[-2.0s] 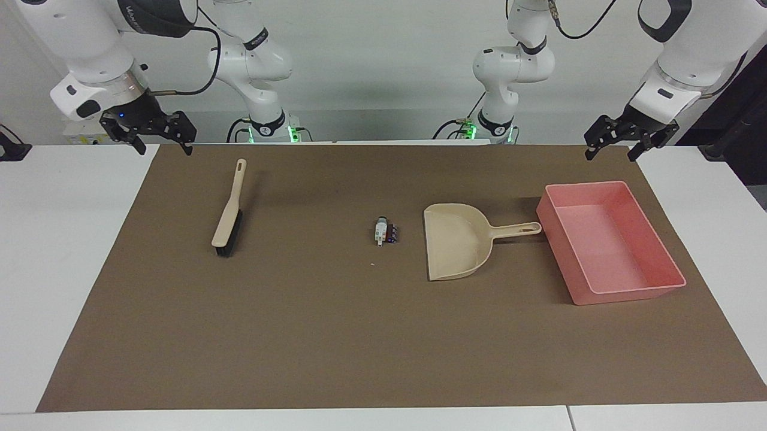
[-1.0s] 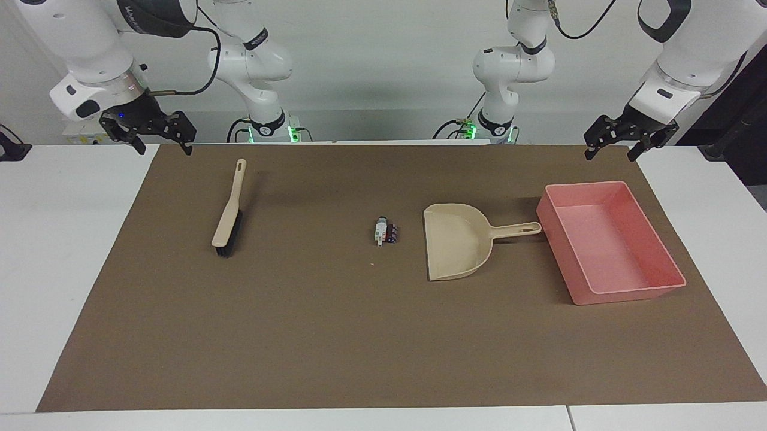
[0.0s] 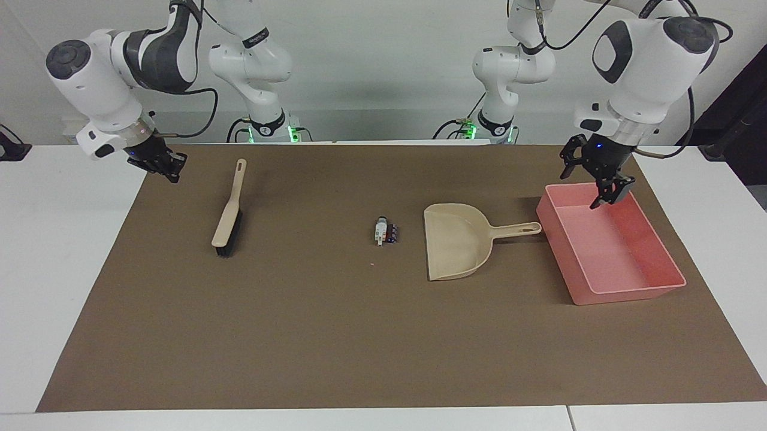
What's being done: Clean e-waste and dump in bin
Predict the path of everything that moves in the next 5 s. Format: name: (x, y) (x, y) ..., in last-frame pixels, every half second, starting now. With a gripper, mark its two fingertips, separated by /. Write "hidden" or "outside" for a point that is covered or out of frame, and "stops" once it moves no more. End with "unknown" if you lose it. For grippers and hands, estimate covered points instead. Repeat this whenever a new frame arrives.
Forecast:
beige hand brush: (229, 214) (229, 214) (229, 214) (229, 214) (229, 214) (229, 214) (229, 214) (229, 214) (230, 214) (233, 214) (252, 213)
beige dustpan: (465, 239) (465, 239) (465, 239) (465, 239) (465, 244) (464, 238) (458, 232) (450, 229) stops
robot's left gripper: (565, 180)/(591, 207) (526, 217)/(537, 245) (502, 225)/(511, 251) (501, 224)/(510, 248) (502, 232)/(506, 242) (501, 226)/(505, 236) (494, 221)/(496, 232) (483, 218)/(485, 228) stops
robot's right gripper: (176, 180)/(176, 180) (187, 181)/(202, 182) (211, 192)/(229, 192) (217, 197)/(239, 197) (227, 197)/(248, 197) (230, 196)/(250, 195) (230, 195)/(249, 195) (232, 195)/(249, 194) (233, 195)/(249, 194) (237, 195)/(245, 195) (253, 190)/(261, 190)

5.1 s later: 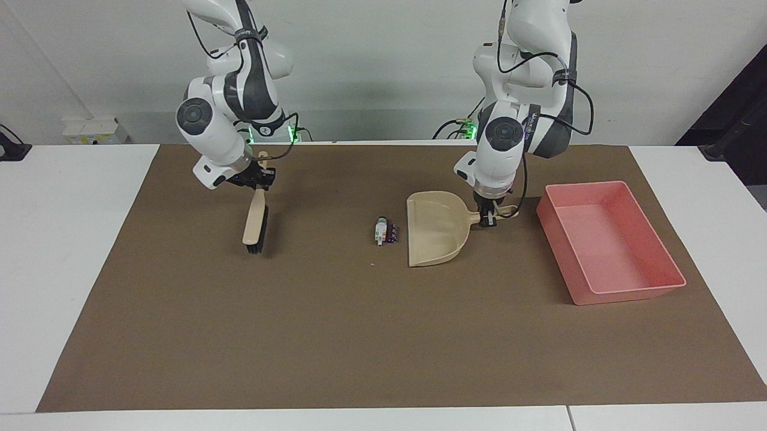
beige hand brush: (256, 213) (313, 212) (345, 224) (354, 222) (362, 218) (365, 218) (371, 220) (379, 219) (388, 216) (400, 215) (410, 215)
white and green electronic part: (380, 231) (380, 231) (380, 231) (380, 231) (380, 231) (380, 231) (383, 231) (390, 231) (398, 230) (411, 229) (422, 229)
small black electronic part: (392, 233) (392, 233) (392, 233) (392, 233) (392, 233) (392, 233) (394, 233) (399, 234) (407, 235) (420, 236) (438, 239)
robot's right gripper: (259, 189)/(267, 189) (315, 187)/(324, 188) (345, 203)/(354, 203) (354, 199)/(362, 200) (362, 196)/(371, 197) (365, 197)/(373, 198) (375, 197)/(383, 198) (380, 198)/(388, 199) (387, 196)/(395, 197) (401, 194)/(409, 195) (410, 196)/(418, 196)

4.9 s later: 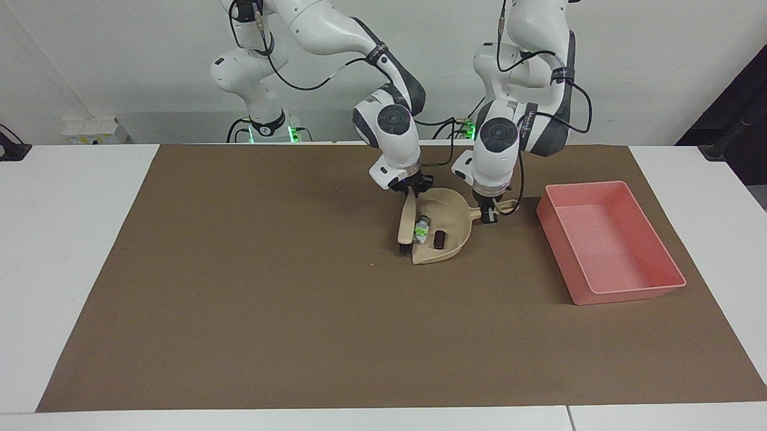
beige hand brush: (409, 215) (414, 215) (412, 216) (393, 214) (338, 216) (275, 222) (225, 228) (211, 229) stops
beige dustpan: (445, 224) (446, 224) (448, 225) (449, 225) (454, 223) (466, 218) (504, 208) (565, 196) (618, 191) (653, 194) (663, 202)
white and green electronic part: (422, 229) (425, 230) (428, 232) (429, 232) (432, 230) (444, 226) (482, 215) (544, 203) (598, 197) (621, 200) (573, 220)
small black electronic part: (439, 239) (436, 239) (439, 242) (439, 241) (443, 239) (455, 236) (496, 226) (567, 213) (631, 204) (641, 204) (588, 229)
robot's left gripper: (482, 210)/(485, 220) (483, 211)/(485, 221) (487, 215)/(489, 225) (487, 216)/(489, 226) (492, 216)/(493, 226) (505, 210)/(507, 220) (541, 199)/(544, 210) (611, 183)/(617, 193) (673, 171)/(681, 180) (709, 171)/(716, 181) (715, 181)/(722, 191)
robot's right gripper: (409, 196)/(417, 197) (415, 196)/(423, 196) (415, 195)/(423, 196) (401, 192)/(409, 193) (353, 192)/(362, 192) (277, 195)/(286, 196) (218, 205)/(227, 205) (213, 207)/(222, 207) (210, 207)/(219, 207) (208, 208)/(224, 208) (196, 210)/(225, 209)

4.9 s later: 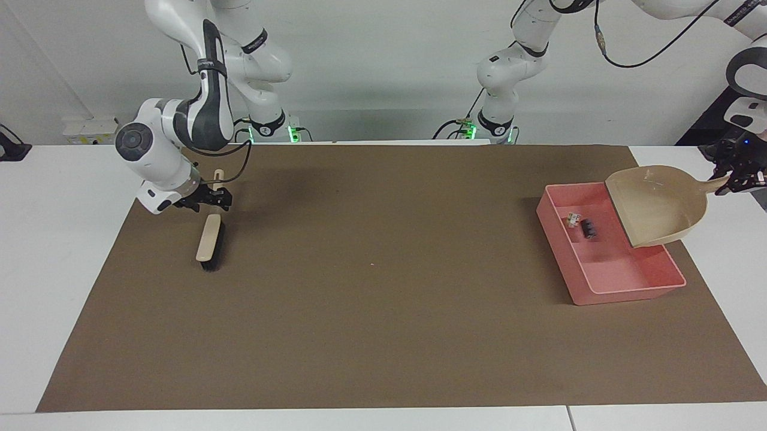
beige dustpan: (663, 202) (664, 199) (618, 191) (534, 206) (488, 228) (479, 237) (474, 241) stops
robot's left gripper: (715, 181)/(722, 191) (719, 178)/(726, 188) (674, 173)/(678, 184) (576, 195)/(578, 206) (529, 219)/(531, 230) (514, 230)/(517, 240) (512, 230)/(515, 241) (513, 215)/(525, 241) (528, 193)/(556, 215) (572, 187)/(609, 197) (603, 163)/(641, 165)
robot's right gripper: (199, 210)/(225, 209) (180, 206)/(218, 204) (156, 186)/(198, 184) (145, 159)/(189, 157) (145, 165)/(188, 164) (138, 169)/(182, 168) (132, 163)/(176, 163) stops

